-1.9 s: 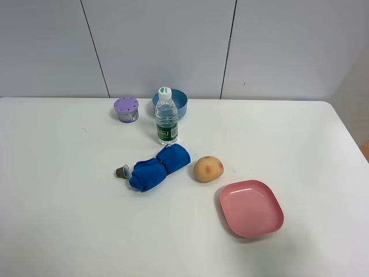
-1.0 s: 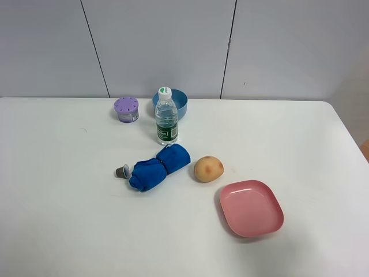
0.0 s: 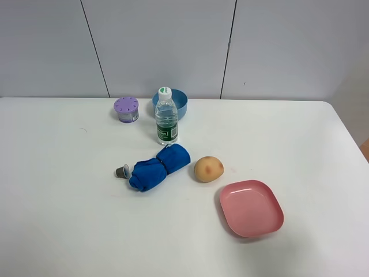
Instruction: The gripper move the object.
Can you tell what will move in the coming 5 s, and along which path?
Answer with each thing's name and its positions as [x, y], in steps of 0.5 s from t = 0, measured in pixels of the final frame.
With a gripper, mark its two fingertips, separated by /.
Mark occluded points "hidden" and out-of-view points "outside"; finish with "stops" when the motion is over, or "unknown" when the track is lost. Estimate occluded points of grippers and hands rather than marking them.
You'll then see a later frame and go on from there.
rolled blue towel: [160, 167] [160, 167] [160, 167] [160, 167] [160, 167] [160, 167] [160, 167] [157, 166] [152, 162] [163, 126] [197, 77]
black robot gripper: outside outside [49, 114]/[48, 110] [113, 134]/[111, 130] [147, 152]/[142, 147] [168, 166]/[156, 154] [171, 180]/[154, 159] [165, 177]/[154, 163] [157, 173]/[148, 159] [170, 139]/[160, 124] [204, 92]/[194, 76]

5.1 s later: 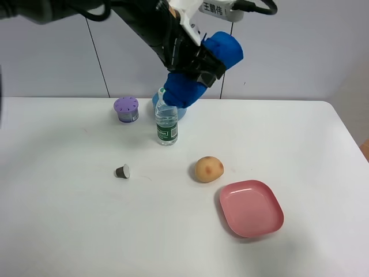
rolled blue towel: [203, 69] [225, 76] [238, 106] [249, 123] [248, 134] [247, 143] stops
black robot gripper: [210, 84]/[199, 68] [231, 89]/[221, 76] [244, 117]/[235, 105] [256, 135]/[245, 123] [253, 145]/[244, 133] [252, 152]/[242, 139] [257, 149]/[243, 134] [248, 127]/[243, 121] [202, 75]/[199, 70] [118, 58]/[116, 55] outside

